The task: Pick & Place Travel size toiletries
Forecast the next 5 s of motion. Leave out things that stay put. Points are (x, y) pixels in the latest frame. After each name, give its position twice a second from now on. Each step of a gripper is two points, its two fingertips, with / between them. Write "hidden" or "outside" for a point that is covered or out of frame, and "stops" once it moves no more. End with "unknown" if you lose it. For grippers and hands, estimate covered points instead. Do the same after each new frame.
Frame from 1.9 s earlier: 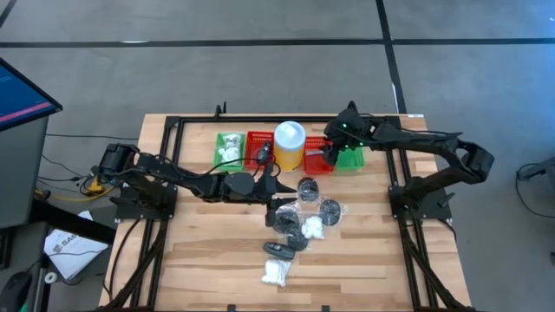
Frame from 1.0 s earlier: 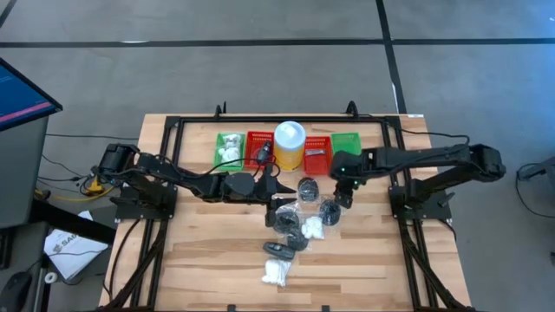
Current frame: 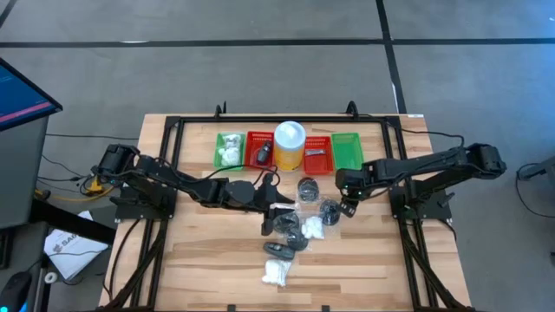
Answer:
dark round item in clear wrapper: (330, 212) (330, 212) (330, 212) (330, 212) (329, 212) (328, 210) (327, 205) (338, 175) (346, 153) (346, 142) (344, 142)
robot's right gripper: (343, 203)/(347, 197) (343, 206)/(346, 200) (342, 207)/(346, 202) (342, 207)/(346, 203) (339, 211)/(342, 207) (340, 208)/(340, 208) (336, 197)/(336, 197) (346, 172)/(346, 172) (356, 150)/(356, 150) (357, 137)/(357, 137) (351, 137)/(351, 137)

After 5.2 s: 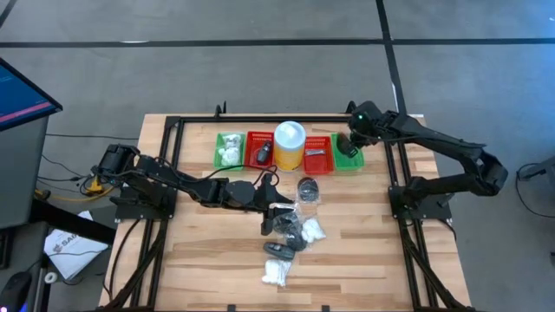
robot's right gripper: (351, 139)/(351, 139) (355, 133)/(355, 132) (357, 130)/(360, 128) (344, 143)/(350, 138) (335, 168)/(339, 162) (330, 201)/(332, 193) (323, 227)/(323, 218) (314, 243)/(313, 234) (311, 246)/(310, 236) (311, 242)/(311, 238) (311, 235)/(311, 235)

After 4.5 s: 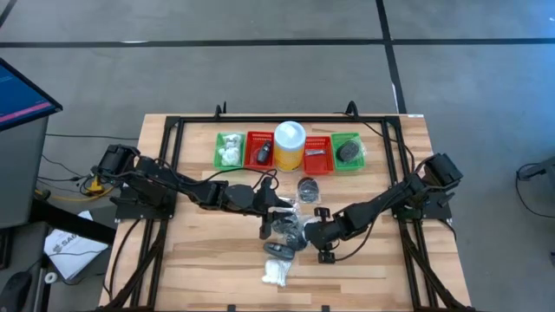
white cotton packet: (311, 229) (309, 228) (306, 226) (303, 223) (299, 220) (294, 215) (290, 211) (289, 208) (286, 204) (268, 189) (247, 170)
robot's left gripper: (293, 207)/(293, 214) (293, 207)/(293, 214) (293, 207)/(293, 214) (293, 207)/(293, 214) (293, 213)/(292, 221) (294, 208)/(291, 225) (294, 204)/(292, 222) (293, 208)/(293, 212) (288, 203)/(288, 204) (262, 186)/(262, 187) (241, 169)/(242, 169)
robot's right gripper: (311, 242)/(311, 238) (311, 235)/(311, 235) (309, 229)/(309, 229) (310, 222)/(310, 222) (307, 219)/(307, 219) (306, 213)/(306, 213) (300, 211)/(300, 211) (299, 207)/(299, 207) (301, 207)/(301, 202) stops

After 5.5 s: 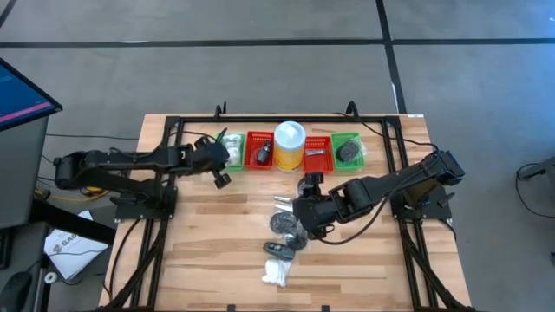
robot's left gripper: (227, 159)/(228, 160) (231, 159)/(231, 159) (232, 156)/(232, 156) (232, 151)/(233, 154) (229, 146)/(234, 154) (225, 136)/(230, 143) (219, 135)/(225, 141) (224, 134)/(230, 140) (245, 171)/(248, 179) (258, 184)/(260, 192) (267, 192)/(268, 200)

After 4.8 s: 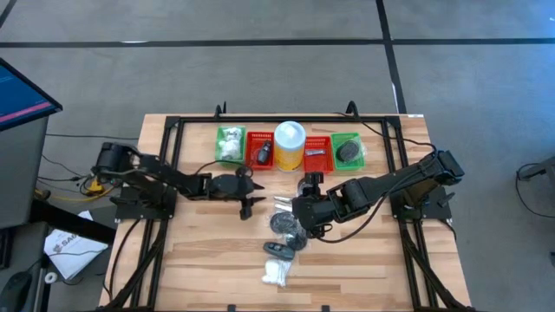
robot's left gripper: (265, 189)/(266, 198) (273, 193)/(273, 201) (278, 194)/(279, 203) (278, 195)/(278, 200) (277, 200)/(277, 200) (279, 199)/(279, 200) (280, 201)/(280, 202) (285, 204)/(285, 205) (289, 205)/(289, 205) stops

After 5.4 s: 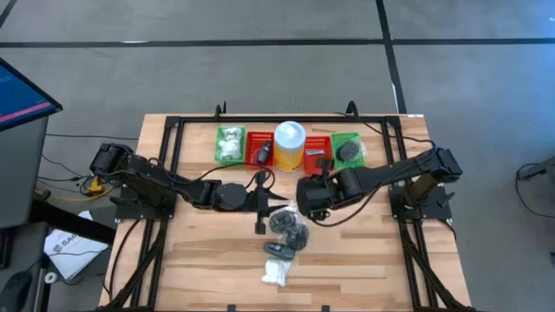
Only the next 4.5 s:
robot's left gripper: (288, 200)/(288, 205) (286, 212)/(286, 217) stops
robot's right gripper: (309, 183)/(309, 182) (318, 169)/(319, 168) (323, 161)/(323, 160) (321, 154)/(322, 153) (317, 155)/(319, 152) (318, 159)/(320, 156) (317, 175)/(319, 172) (319, 185)/(321, 182) stops

